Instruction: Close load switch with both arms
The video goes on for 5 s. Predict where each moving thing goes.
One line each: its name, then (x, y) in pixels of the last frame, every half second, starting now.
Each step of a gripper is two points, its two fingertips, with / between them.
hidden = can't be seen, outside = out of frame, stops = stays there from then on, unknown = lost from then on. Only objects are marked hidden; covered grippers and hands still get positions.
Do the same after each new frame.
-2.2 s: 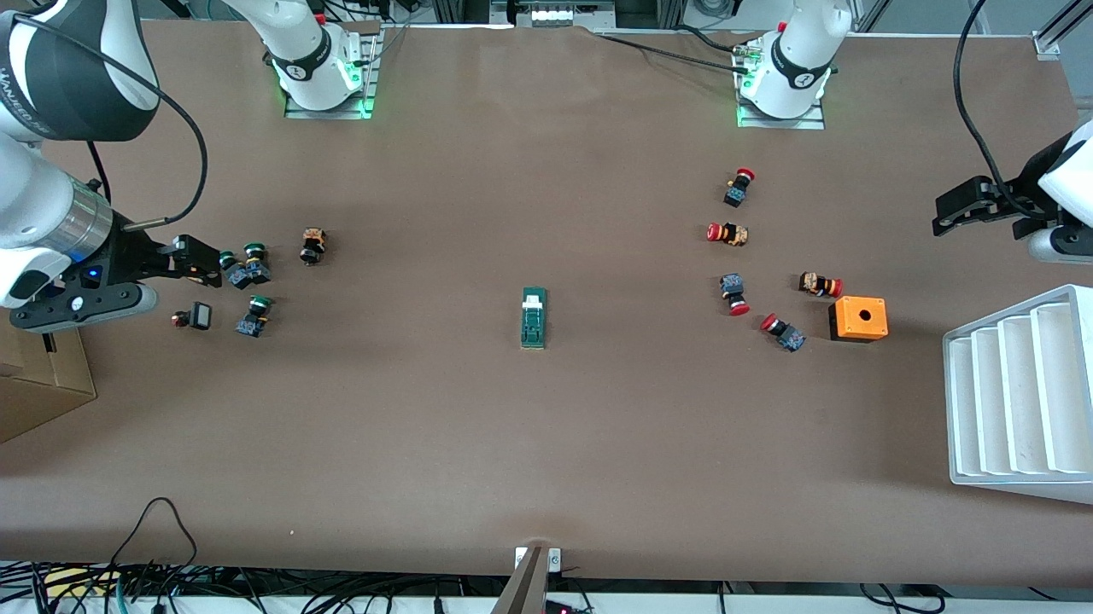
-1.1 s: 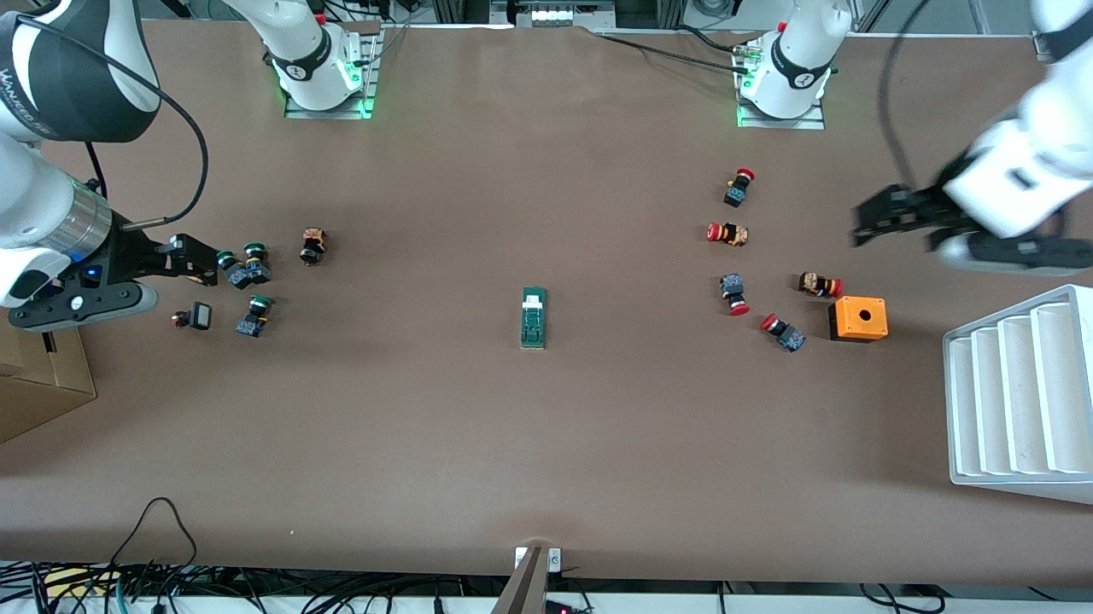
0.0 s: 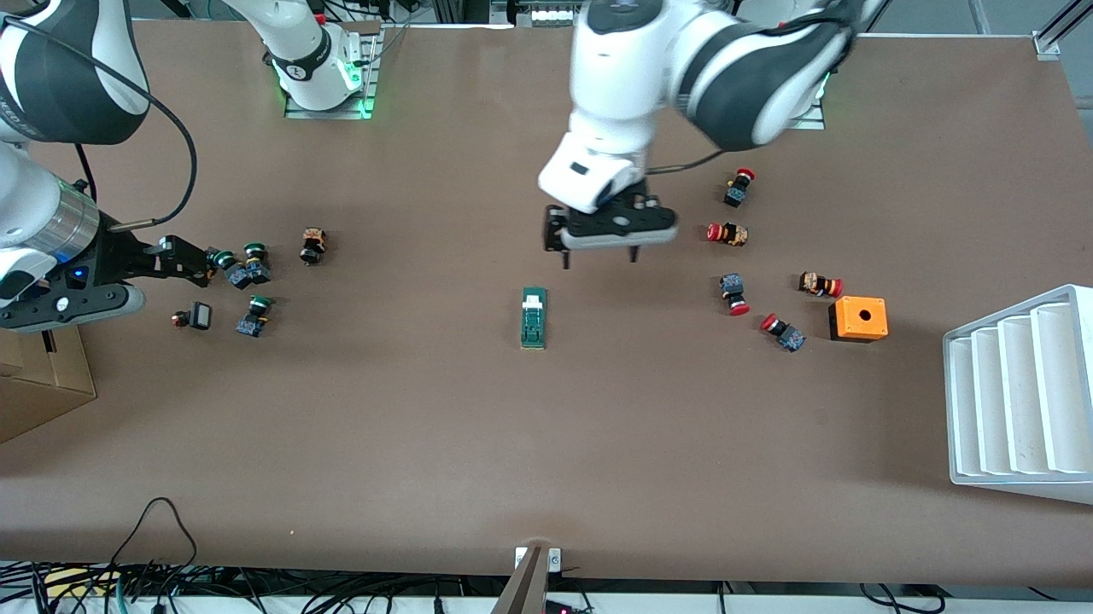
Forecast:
robot's left gripper: (565, 264)/(626, 258) (522, 261)/(573, 256) (516, 262)/(562, 263) (513, 277)/(556, 281) (511, 292)/(554, 295) (514, 296)/(551, 299) (523, 300)/(547, 301) stops
robot's right gripper: (136, 294)/(202, 282) (112, 305)/(179, 283) (130, 305)/(191, 284) (213, 309)/(267, 310) (325, 316)/(369, 338) (426, 314)/(456, 342) (489, 310)/(505, 335) (518, 298)/(529, 320) (526, 294)/(534, 316) stops

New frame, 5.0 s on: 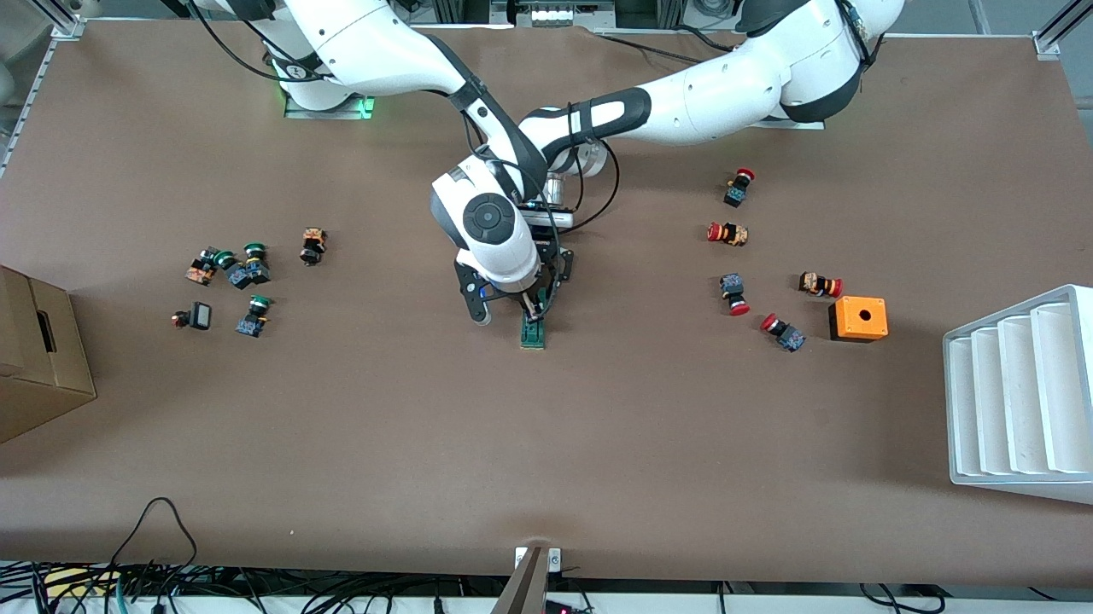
white lever of green load switch: (533, 302) (533, 302) (533, 302) (533, 304) (533, 306) (533, 311) (532, 320) (531, 329) (531, 336) stops
robot's right gripper: (528, 292)/(536, 314) (529, 295)/(536, 312) (529, 295)/(536, 312) (529, 296)/(535, 312) (533, 301)/(539, 317) (535, 303)/(540, 317) (529, 312)/(533, 323) (528, 317)/(531, 327) (527, 329)/(529, 339) (526, 336)/(529, 346) (526, 340)/(528, 350)

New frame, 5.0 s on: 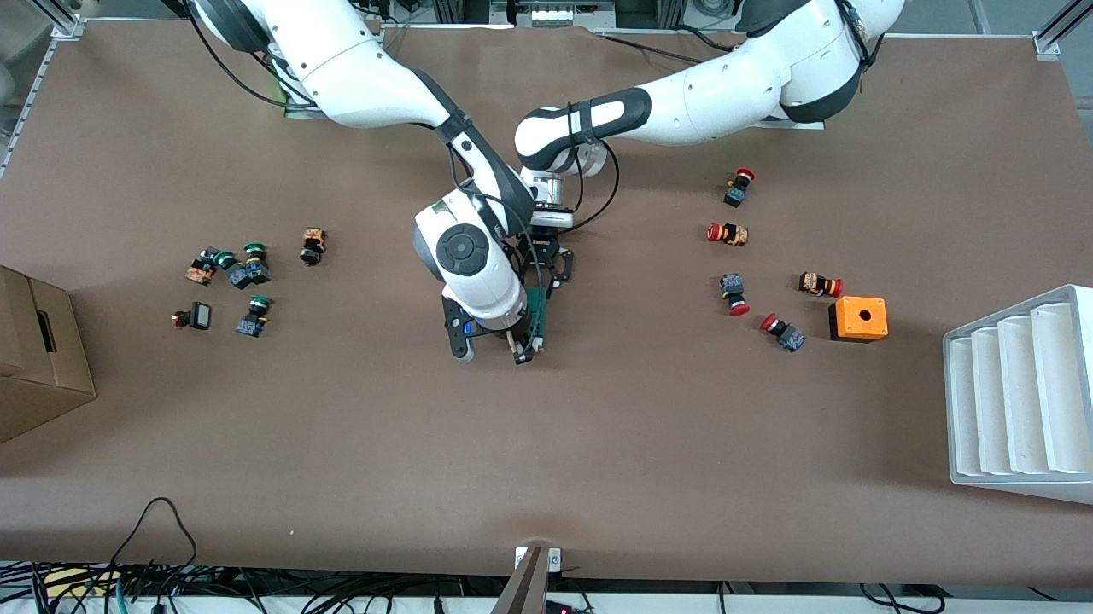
robot's left gripper: (523, 300)/(547, 301) (523, 300)/(547, 301) (524, 300)/(547, 301) (510, 297)/(554, 299) (500, 273)/(546, 272) (502, 260)/(553, 254) (517, 283)/(578, 277) (636, 336)/(699, 332) (767, 303)/(832, 300) (839, 247)/(905, 243) (881, 220)/(947, 217)
robot's right gripper: (526, 340)/(528, 350) (524, 340)/(528, 353) (467, 316)/(489, 358) (352, 291)/(391, 326) (221, 244)/(274, 263) (139, 229)/(198, 230) (131, 248)/(193, 248) (124, 250)/(188, 251) (99, 248)/(168, 249) (112, 247)/(181, 246) (112, 245)/(181, 244)

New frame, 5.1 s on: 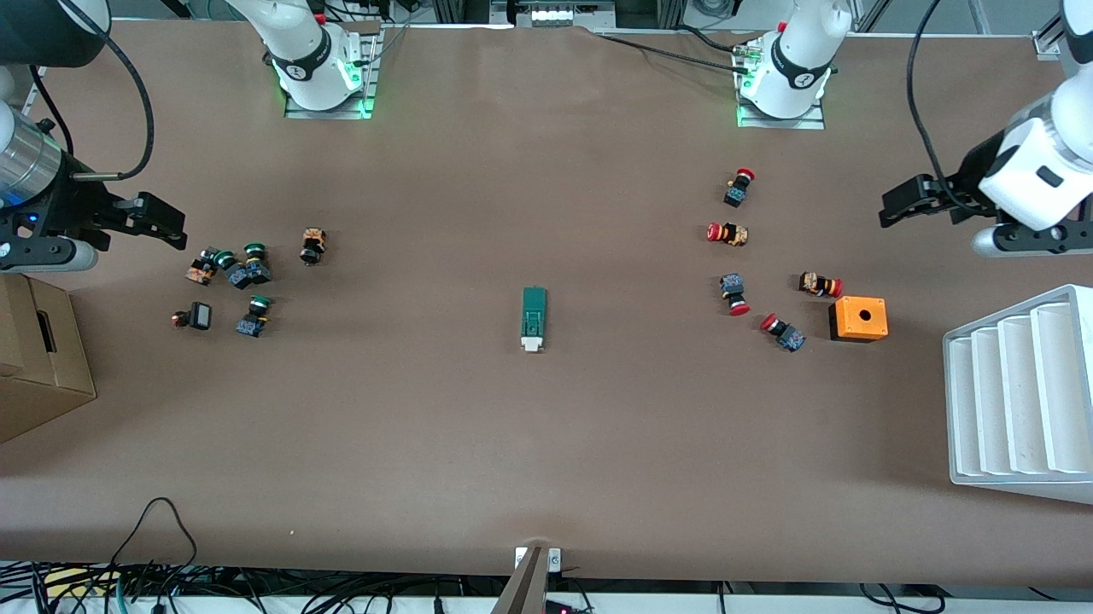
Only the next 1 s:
robot's left gripper: (886, 220)/(951, 217) (951, 219)/(1019, 219) (973, 222)/(1046, 223)

